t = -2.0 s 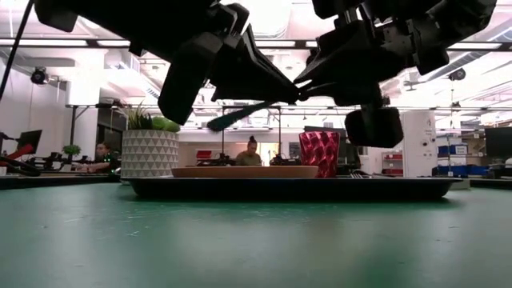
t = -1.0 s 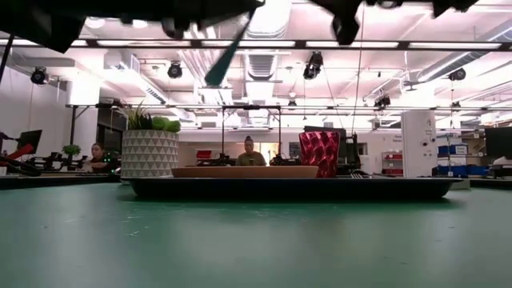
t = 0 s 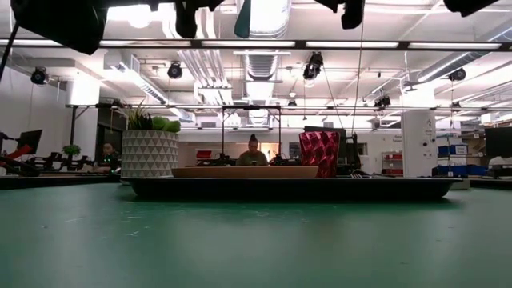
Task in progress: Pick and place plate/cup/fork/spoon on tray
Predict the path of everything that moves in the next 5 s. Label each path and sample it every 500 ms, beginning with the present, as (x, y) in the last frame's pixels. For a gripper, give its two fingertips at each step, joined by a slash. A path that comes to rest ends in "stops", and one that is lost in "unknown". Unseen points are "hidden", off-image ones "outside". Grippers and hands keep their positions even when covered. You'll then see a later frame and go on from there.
spoon with teal handle: (244, 10) (248, 12) (245, 22) (243, 28) (241, 30) (240, 33) (245, 34) (251, 34) (249, 36) (257, 35) (288, 48)
robot's left gripper: outside outside (247, 3)/(247, 3) (245, 7)/(245, 7) (245, 9)/(245, 9) (242, 12)/(242, 12) (242, 8)/(242, 8) (242, 10)/(242, 10) (243, 9)/(243, 9) (242, 7)/(243, 6) (232, 11)/(243, 9)
robot's right gripper: outside outside outside outside/(264, 0) outside outside/(250, 2) outside outside/(243, 4) (232, 2)/(242, 7) (237, 6)/(237, 6) (269, 30)/(269, 30)

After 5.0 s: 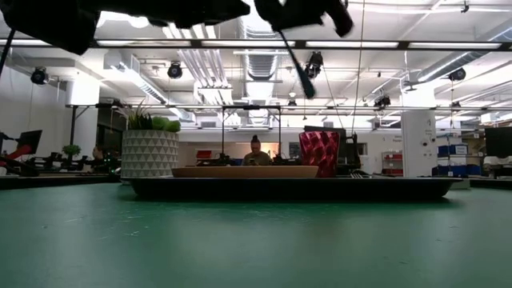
spoon with teal handle: (288, 48) (330, 121) (348, 152) (356, 164) (362, 175) hidden hidden hidden hidden hidden hidden
robot's left gripper: (232, 11)/(243, 9) outside outside outside outside outside outside outside outside outside outside
robot's right gripper: (269, 30)/(269, 30) (313, 103)/(313, 103) (333, 145)/(333, 145) (338, 152)/(344, 158) (334, 144)/(342, 153) (342, 162)/(355, 167) (343, 192)/(356, 191) (351, 193)/(353, 193) (349, 135)/(350, 135) outside outside

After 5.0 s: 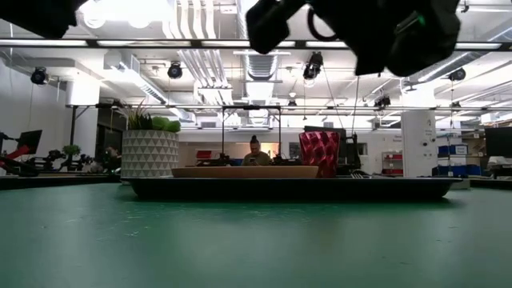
spoon with teal handle: hidden hidden hidden hidden (223, 44) (207, 53) (213, 46) (217, 45) (220, 47) (231, 60) (272, 90)
robot's left gripper: outside outside outside outside (210, 3)/(210, 3) (201, 19)/(201, 19) (206, 14)/(206, 14) (208, 13)/(208, 13) (210, 9)/(210, 9) (209, 10)/(211, 7) (198, 17)/(204, 11)
robot's right gripper: outside outside outside outside outside/(233, 12) (222, 27)/(230, 34) (214, 29)/(223, 36) (210, 32)/(219, 37) (213, 36)/(213, 36) (214, 42)/(214, 42) (241, 75)/(241, 75)

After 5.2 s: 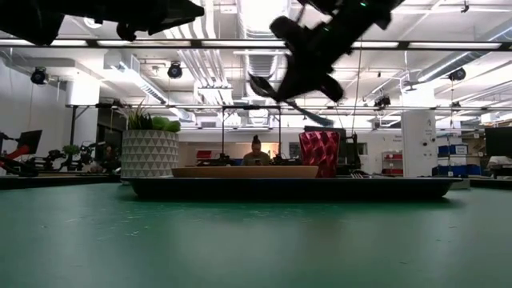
spoon with teal handle: (289, 102) (346, 153) (360, 172) (359, 176) stops
robot's left gripper: (193, 17)/(199, 12) (190, 23)/(196, 19) (186, 15)/(192, 11) (184, 10)/(189, 6) outside (90, 14)/(71, 6) (92, 37)/(90, 36) (95, 61)/(95, 61) (95, 72)/(95, 72) (95, 84)/(95, 84) (95, 94)/(95, 94)
robot's right gripper: (270, 97)/(270, 97) (340, 154)/(340, 154) (344, 182)/(344, 182) (342, 184)/(351, 188) (332, 97)/(335, 104) (360, 36)/(358, 38) (392, 48)/(391, 49) (410, 54)/(410, 54) (414, 65)/(414, 65) stops

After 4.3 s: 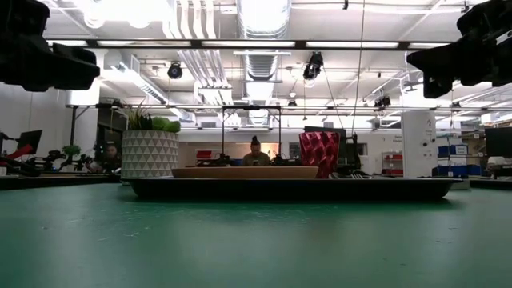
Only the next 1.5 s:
robot's left gripper: (95, 79)/(95, 79) (95, 91)/(95, 91) (94, 100)/(94, 100) (93, 107)/(93, 107)

